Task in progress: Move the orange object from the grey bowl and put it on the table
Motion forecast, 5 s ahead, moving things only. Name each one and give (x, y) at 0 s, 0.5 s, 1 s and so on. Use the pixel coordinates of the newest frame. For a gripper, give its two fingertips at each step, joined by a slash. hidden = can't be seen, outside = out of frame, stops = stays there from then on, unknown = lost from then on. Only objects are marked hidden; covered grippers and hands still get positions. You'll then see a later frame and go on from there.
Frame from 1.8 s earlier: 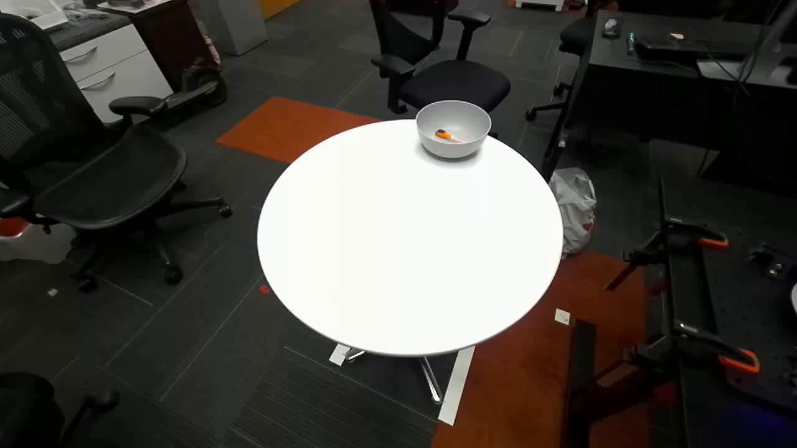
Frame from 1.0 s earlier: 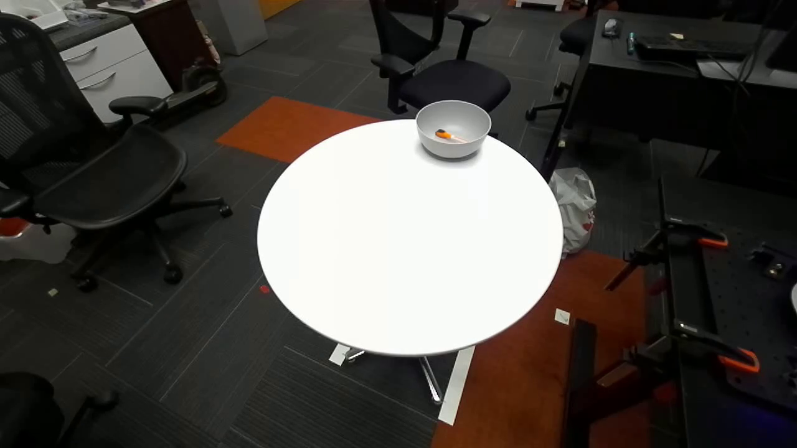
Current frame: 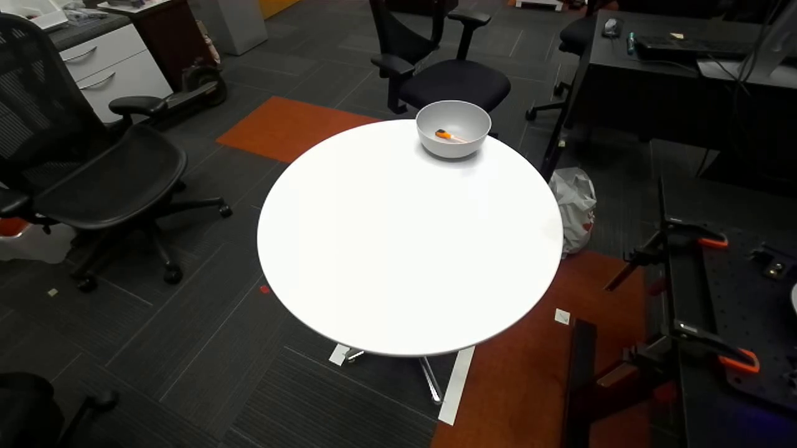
gripper: outside (548, 8)/(515, 28) (523, 28)/(491, 49) (512, 54)/(483, 74) (511, 55)/(481, 74) (504, 62)/(475, 82) (486, 69)/(460, 89) (469, 83)/(445, 101) (463, 104)/(438, 122) (464, 119)/(440, 135) (463, 123)/(437, 138)

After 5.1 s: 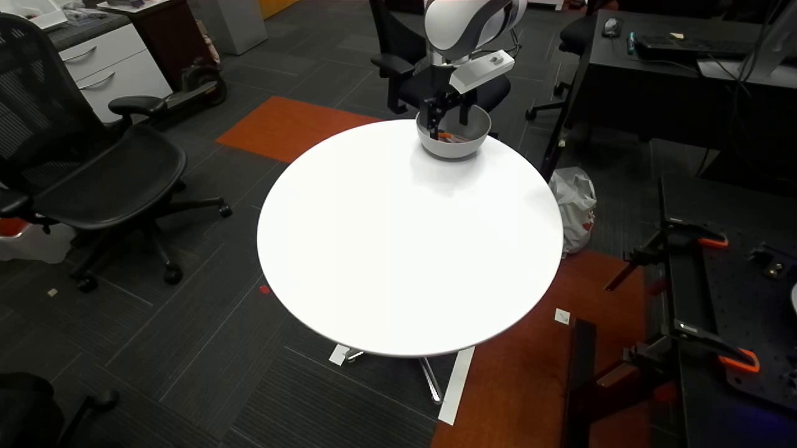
orange marker pen: (453, 138) (453, 138) (453, 135) (452, 131) (452, 119) (452, 96) (435, 115) (419, 155) (401, 196) (393, 212) (388, 220)
gripper: (463, 124)/(436, 139) (457, 132)/(438, 143) (449, 136)/(443, 139) (446, 132)/(440, 135) (445, 109)/(439, 112) (447, 83)/(440, 86) (424, 105)/(417, 110) (401, 148)/(395, 154) (384, 194)/(380, 202) (370, 209)/(367, 217) (367, 187)/(353, 216)

